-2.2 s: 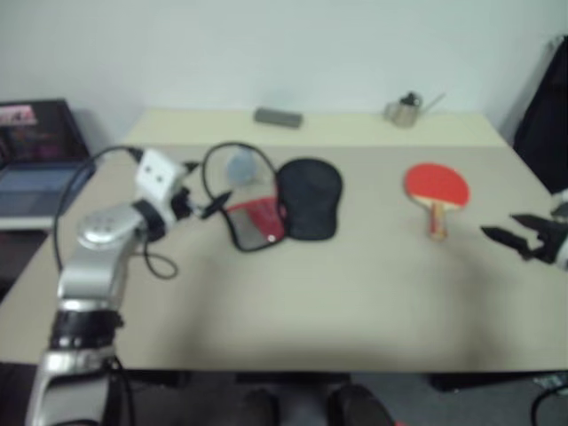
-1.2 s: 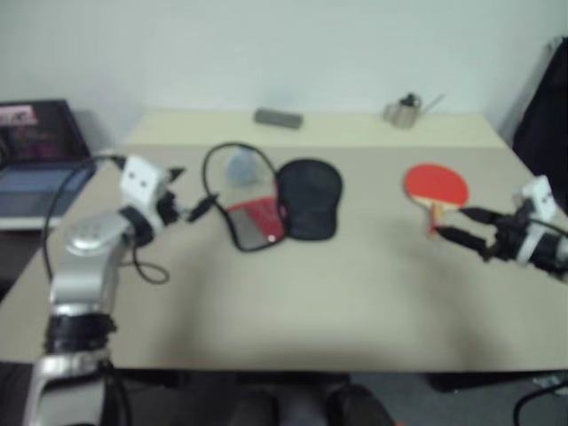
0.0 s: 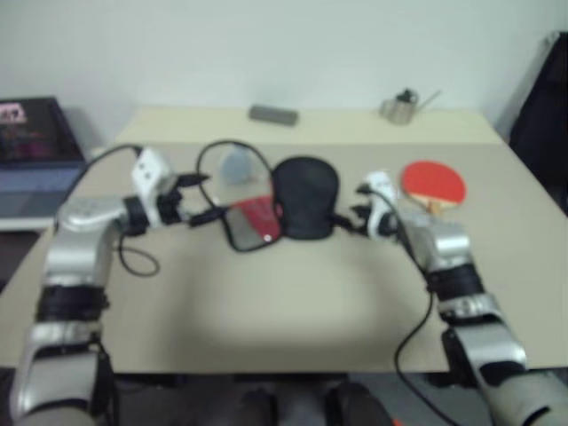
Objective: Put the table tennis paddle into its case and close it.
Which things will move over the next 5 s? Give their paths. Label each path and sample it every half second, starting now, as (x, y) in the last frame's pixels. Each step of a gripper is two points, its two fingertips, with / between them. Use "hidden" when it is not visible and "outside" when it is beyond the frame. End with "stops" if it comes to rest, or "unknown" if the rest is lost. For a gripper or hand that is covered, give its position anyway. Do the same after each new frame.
red table tennis paddle: (431, 191) (431, 191) (431, 191) (431, 191) (431, 191) (431, 191) (431, 191) (431, 191) (431, 191) (427, 190) (419, 189)
red and black paddle case: (270, 197) (267, 197) (265, 198) (279, 201) (297, 206) (303, 208) stops
blue and white plush zipper charm: (238, 167) (235, 167) (231, 166) (240, 169) (253, 173) (259, 175) stops
left gripper: (230, 209)/(211, 177) (242, 211)/(223, 178) (242, 211)/(225, 178) (243, 213)/(229, 179) (248, 217)/(236, 182) (252, 217)/(240, 182) (257, 217)/(245, 181) (274, 216)/(263, 180) (294, 215)/(287, 178) (292, 214)/(285, 176) (288, 211)/(280, 174)
right gripper: (329, 217)/(350, 208) (318, 219)/(332, 210) (316, 216)/(324, 211) (333, 219)/(336, 214) (351, 224)/(354, 219) (360, 226)/(366, 219) (373, 216)/(392, 207) (396, 206)/(421, 198) (413, 205)/(439, 198) (406, 210)/(432, 204) (409, 209)/(426, 205)

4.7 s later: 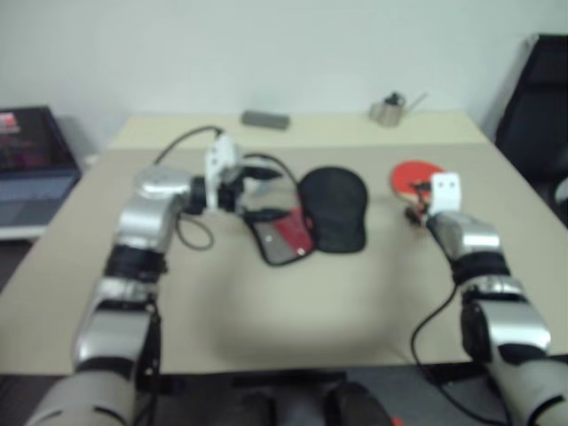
red table tennis paddle: (422, 190) (416, 189) (384, 184) (353, 179) (336, 190) (333, 195) (334, 197) (337, 198) stops
left gripper: (291, 213)/(283, 175) (286, 210)/(278, 173) (268, 211)/(259, 174) (251, 212)/(240, 175) (248, 210)/(236, 175) (248, 209)/(236, 174) (248, 209)/(236, 174) (236, 208)/(223, 175) (226, 208)/(205, 180) (233, 219)/(212, 194) (249, 216)/(230, 192)
right gripper: (406, 210)/(430, 204) (411, 209)/(423, 205) (383, 208)/(394, 204) (354, 207)/(365, 203) (337, 218)/(348, 215) (331, 221)/(345, 217) (324, 220)/(350, 213) (328, 194)/(358, 183) (336, 195)/(367, 184) (348, 211)/(377, 193) (365, 230)/(391, 209)

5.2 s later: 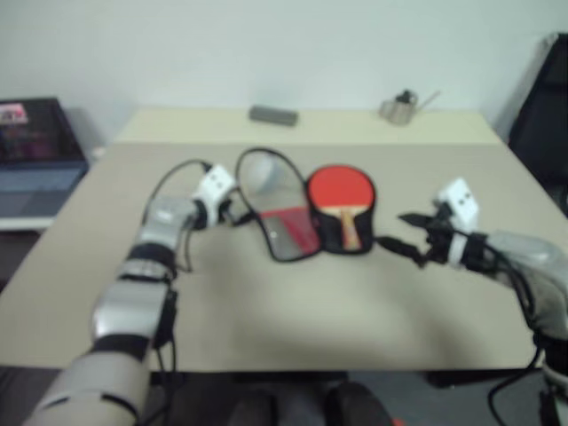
red table tennis paddle: (338, 198) (338, 198) (338, 198) (338, 198) (338, 198) (338, 198) (338, 198) (338, 198) (339, 197) (338, 202) (341, 221)
red and black paddle case: (307, 206) (314, 203) (330, 200) (344, 205) (341, 205) (341, 205) (341, 205) (341, 205) (341, 204) (340, 210) (342, 231)
blue and white plush zipper charm: (259, 175) (262, 175) (269, 175) (267, 174) (264, 174) (264, 174) (264, 174) (265, 174) (266, 174) (266, 176) (276, 183)
left gripper: (257, 214)/(237, 189) (271, 207)/(252, 182) (305, 198)/(287, 175) (340, 207)/(320, 184) (300, 207)/(290, 174) (287, 212)/(278, 174) (284, 209)/(273, 172) (277, 216)/(266, 180) (275, 222)/(264, 184) (275, 239)/(267, 200) (268, 263)/(263, 221)
right gripper: (373, 238)/(397, 217) (372, 242)/(392, 213) (374, 239)/(394, 207) (379, 237)/(402, 209) (373, 225)/(397, 208) (363, 209)/(386, 204) (356, 214)/(370, 217) (350, 216)/(360, 221) (352, 217)/(356, 223) (350, 221)/(353, 227) (354, 241)/(357, 247)

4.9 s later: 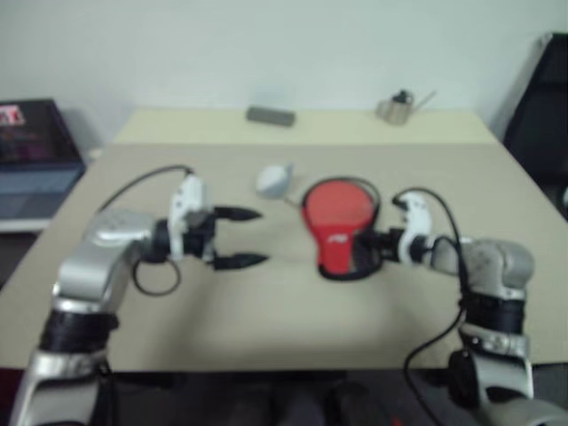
red table tennis paddle: (340, 217) (343, 237) (344, 254) (342, 269) (342, 276) stops
red and black paddle case: (342, 226) (345, 249) (348, 266) (347, 282) (346, 289) stops
blue and white plush zipper charm: (274, 181) (284, 193) (291, 204) (293, 213) stops
left gripper: (270, 257)/(264, 216) (263, 285)/(261, 240) (253, 307)/(258, 259) (248, 319)/(256, 267) (248, 320)/(258, 269) (250, 320)/(260, 270) (257, 291)/(258, 246) (254, 273)/(248, 233) (255, 256)/(244, 219) (257, 247)/(243, 213) (272, 233)/(257, 203)
right gripper: (352, 236)/(356, 242) (359, 261)/(362, 268) (361, 280)/(365, 286) (359, 296)/(363, 302) (360, 302)/(366, 307) (364, 299)/(377, 302) (366, 263)/(386, 231) (350, 260)/(362, 223) (336, 266)/(343, 231) (331, 279)/(338, 244) (327, 279)/(334, 244)

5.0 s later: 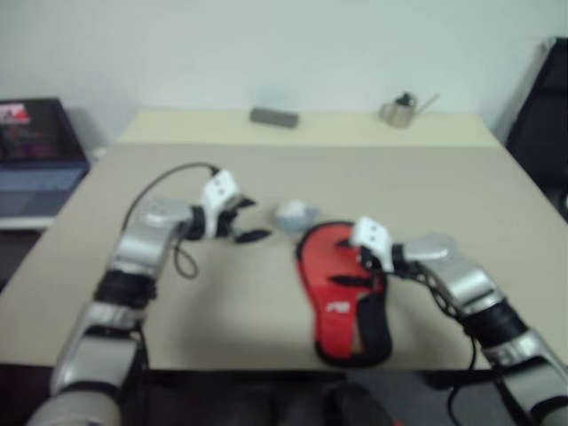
blue and white plush zipper charm: (294, 217) (297, 217) (305, 216) (308, 216) (310, 216) (314, 214) (319, 212) (335, 208) (350, 203) (359, 189) (378, 187)
left gripper: (272, 233)/(257, 203) (292, 223)/(277, 195) (304, 222)/(289, 194) (304, 218)/(297, 207) (306, 217)/(300, 210) (310, 214)/(305, 208) (316, 210)/(313, 205) (334, 210)/(330, 204) (350, 205)/(346, 200) (362, 192)/(359, 186) (382, 191)/(378, 185)
right gripper: (327, 279)/(334, 244) (327, 279)/(334, 244) (327, 279)/(335, 244) (328, 279)/(337, 244) (335, 278)/(344, 244) (337, 277)/(347, 244) (339, 277)/(349, 243) (339, 277)/(349, 243) (339, 277)/(349, 243) (339, 278)/(349, 244) (340, 281)/(351, 248)

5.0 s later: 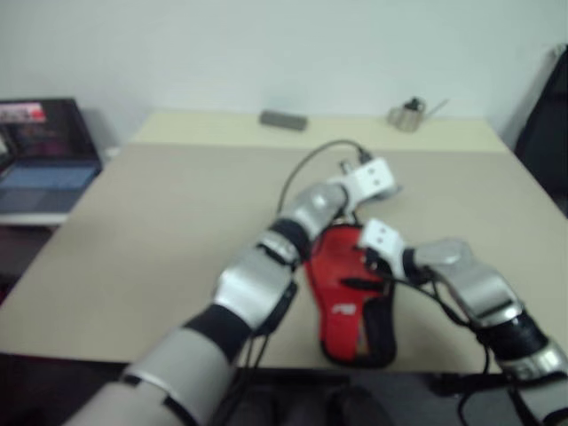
blue and white plush zipper charm: (378, 187) (373, 191) (343, 192) stops
left gripper: (382, 191)/(378, 185) (382, 195)/(376, 178) (358, 154)/(344, 136) (312, 182)/(299, 170) (325, 219)/(315, 202) (343, 256)/(338, 233) (348, 275)/(342, 239) (347, 276)/(338, 241) stops
right gripper: (340, 281)/(351, 248) (340, 281)/(351, 248) (336, 280)/(346, 247) (336, 280)/(346, 247) (359, 271)/(372, 239) (399, 266)/(411, 233) (399, 258)/(413, 225) (382, 202)/(401, 184) (351, 186)/(371, 174) (338, 187)/(359, 178) (338, 189)/(347, 183)

